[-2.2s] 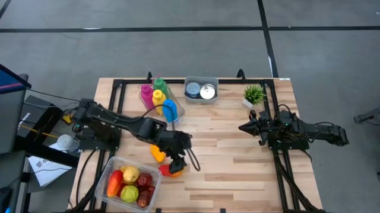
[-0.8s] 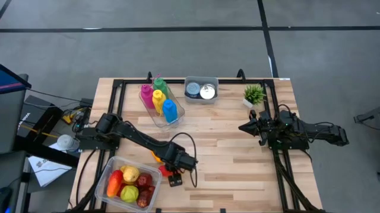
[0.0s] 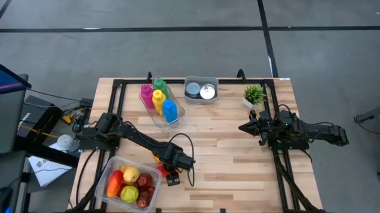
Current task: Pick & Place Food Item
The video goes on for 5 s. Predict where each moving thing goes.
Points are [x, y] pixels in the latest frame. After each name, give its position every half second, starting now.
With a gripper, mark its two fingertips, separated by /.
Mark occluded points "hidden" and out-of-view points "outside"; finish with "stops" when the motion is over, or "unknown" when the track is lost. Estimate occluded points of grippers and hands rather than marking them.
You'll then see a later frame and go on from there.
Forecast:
red and yellow mango: [167, 170] [179, 167] [190, 161] [182, 169] [167, 189] [151, 190] [144, 182] [144, 185] [145, 189] stops
robot's left gripper: [171, 168]/[172, 177] [183, 164]/[186, 171] [213, 146]/[210, 153] [187, 154]/[177, 164] [172, 187]/[169, 193] [156, 184]/[160, 189] [143, 171]/[151, 174] [145, 178]/[154, 180] [144, 183]/[153, 186] [145, 182]/[155, 185] [145, 181]/[157, 185]

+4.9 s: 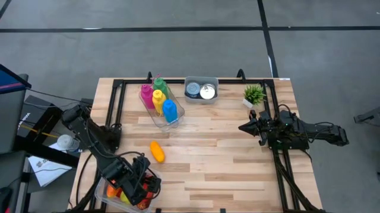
orange oblong fruit: [157, 151] [157, 151] [157, 151] [157, 151] [157, 151] [157, 151] [157, 151] [157, 151] [157, 151] [158, 149] [168, 149]
robot's left gripper: [145, 181]/[156, 185] [146, 180]/[159, 184] [162, 145]/[170, 153] [167, 136]/[167, 150] [163, 140]/[162, 153] [160, 143]/[156, 155] [161, 146]/[154, 157] [161, 148]/[153, 156] [163, 148]/[156, 157] [164, 149]/[158, 157] [173, 147]/[170, 155]

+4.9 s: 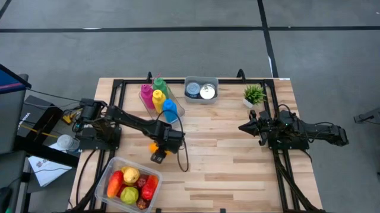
red and yellow mango: [150, 188] [150, 188] [150, 188] [150, 187] [149, 183] [149, 180] stops
orange oblong fruit: [161, 149] [190, 149] [182, 153] [141, 172] [133, 173] [124, 174] [117, 175] stops
robot's left gripper: [168, 148]/[165, 155] [203, 145]/[204, 153] [194, 141]/[191, 145] [148, 160]/[148, 167] [135, 164]/[131, 174] [134, 173]/[128, 183] [131, 176]/[124, 186] [136, 182]/[130, 191] [158, 162]/[152, 169] [129, 118]/[118, 127] [134, 109]/[129, 118]

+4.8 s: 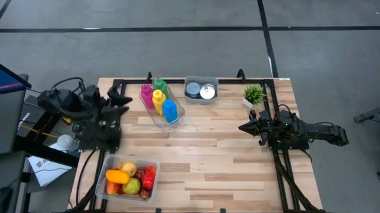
robot's left gripper: [133, 101]/[130, 109] [129, 116]/[123, 125] [136, 126]/[131, 134] [142, 128]/[138, 137] [145, 132]/[142, 140] [146, 137]/[143, 146] [148, 139]/[145, 148] [149, 133]/[147, 142] stops

